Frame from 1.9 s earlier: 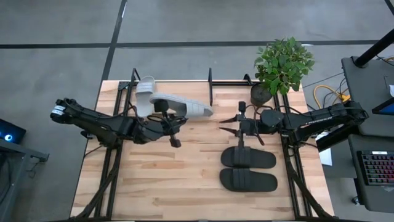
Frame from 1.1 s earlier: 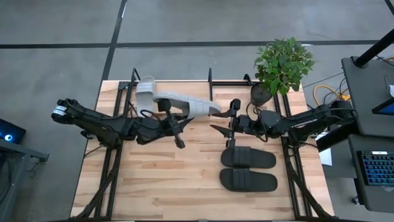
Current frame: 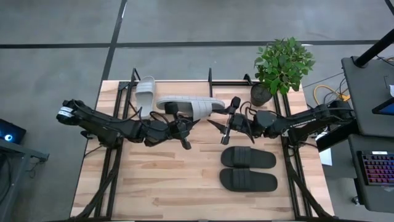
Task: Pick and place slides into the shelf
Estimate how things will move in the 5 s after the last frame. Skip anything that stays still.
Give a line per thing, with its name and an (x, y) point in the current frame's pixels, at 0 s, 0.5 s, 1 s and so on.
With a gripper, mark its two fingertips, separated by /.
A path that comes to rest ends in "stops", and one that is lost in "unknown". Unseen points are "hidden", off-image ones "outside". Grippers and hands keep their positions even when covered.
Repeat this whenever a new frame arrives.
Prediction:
light gray slide sandal: (191, 106) (193, 107) (193, 107) (195, 105) (197, 102) (199, 99) (194, 102) (189, 105) (186, 109) (187, 112) (187, 113)
robot's left gripper: (199, 117)/(199, 117) (202, 118)/(202, 118) (201, 117)/(201, 117) (199, 112)/(201, 119) (186, 100)/(191, 110) (165, 94)/(172, 104) (165, 103)/(170, 113) (175, 109)/(178, 119) (175, 104)/(177, 112) (179, 101)/(182, 109) (182, 100)/(185, 108)
robot's right gripper: (207, 118)/(210, 109) (207, 116)/(209, 109) (207, 113)/(207, 112) (208, 110)/(208, 110) (210, 106)/(210, 106) (209, 102)/(209, 102) (205, 98)/(205, 98) (196, 100)/(196, 100) (195, 97)/(195, 97) (195, 102)/(195, 102) (193, 107)/(193, 107)

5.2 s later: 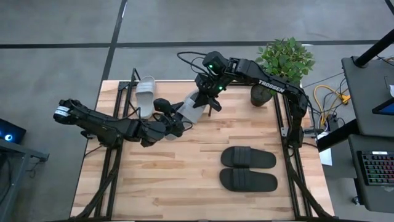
light gray slide sandal: (186, 114) (183, 112) (175, 106) (167, 100) (163, 96) (163, 90) (165, 87) (168, 85) (171, 82) (181, 82) (182, 83)
robot's left gripper: (182, 101)/(184, 106) (183, 102)/(183, 103) (173, 95)/(173, 95) (160, 89)/(160, 89) (155, 87)/(155, 87) (154, 81)/(154, 81) (154, 78)/(154, 78) (157, 76)/(157, 76) (159, 71)/(159, 71) (169, 73)/(169, 73) (173, 75)/(173, 75)
robot's right gripper: (193, 107)/(193, 107) (194, 107)/(193, 106) (194, 96)/(194, 93) (200, 93)/(200, 90) (197, 100)/(196, 97) (192, 93)/(192, 90) (199, 84)/(200, 81) (193, 85)/(195, 80) (193, 87)/(196, 80) (195, 84)/(197, 77) (197, 77)/(199, 70)

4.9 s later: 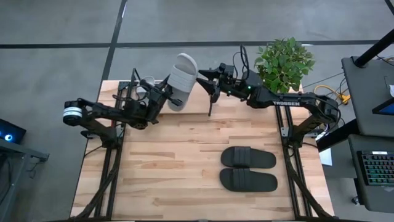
light gray slide sandal: (182, 82) (183, 84) (184, 86) (186, 85) (187, 83) (189, 80) (184, 81) (172, 84) (166, 89) stops
robot's left gripper: (171, 74)/(171, 74) (173, 76)/(173, 76) (174, 77)/(174, 77) (175, 77)/(175, 77) (176, 78)/(177, 79) (165, 73)/(174, 80) (154, 78)/(164, 87) (149, 85)/(159, 93) (150, 88)/(158, 96) (156, 88)/(160, 95) (158, 88)/(163, 95)
robot's right gripper: (197, 77)/(199, 71) (198, 74)/(201, 68) (198, 74)/(200, 68) (199, 73)/(199, 72) (199, 70)/(200, 69) (201, 65)/(201, 64) (193, 66)/(193, 66) (177, 67)/(177, 67) (171, 71)/(171, 71) stops

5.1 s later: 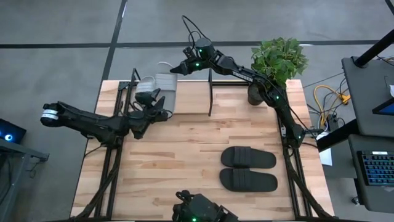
robot's left gripper: (159, 88)/(163, 95) (157, 81)/(162, 88) (158, 79)/(161, 84) (161, 81)/(161, 81) (160, 80)/(160, 80) (161, 82)/(161, 82) (159, 80)/(159, 80) (166, 83)/(166, 83) (163, 82)/(163, 82) stops
robot's right gripper: (171, 71)/(171, 71) (169, 74)/(170, 74) (169, 74)/(169, 74) (169, 74)/(169, 74) (176, 61)/(177, 60) (181, 60)/(181, 58) (185, 71)/(185, 67) (186, 77)/(186, 72) stops

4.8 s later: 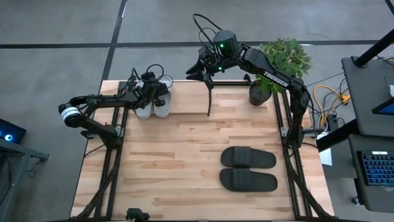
robot's left gripper: (161, 83)/(161, 83) (161, 83)/(161, 83) (160, 82)/(161, 85) (161, 84)/(163, 90) (161, 82)/(164, 89) (163, 92)/(165, 98) (168, 104)/(168, 105) (162, 100)/(162, 100) (159, 121)/(159, 121) (142, 126)/(142, 126) (146, 127)/(146, 127)
robot's right gripper: (187, 78)/(187, 74) (187, 78)/(187, 74) (188, 79)/(187, 75) (188, 79)/(187, 76) (188, 81)/(187, 77) (188, 80)/(188, 78) (191, 86)/(191, 84) (192, 90)/(192, 88) (204, 88)/(204, 86) (217, 94)/(217, 91) (217, 105)/(217, 102)

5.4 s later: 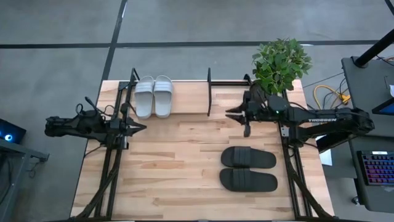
robot's right gripper: (225, 115)/(225, 113) (230, 137)/(230, 134) (225, 143)/(225, 141) (239, 161)/(238, 156) (245, 153)/(249, 150) (251, 153)/(255, 151) (249, 151)/(254, 149) (245, 153)/(249, 151) (241, 152)/(245, 151) stops

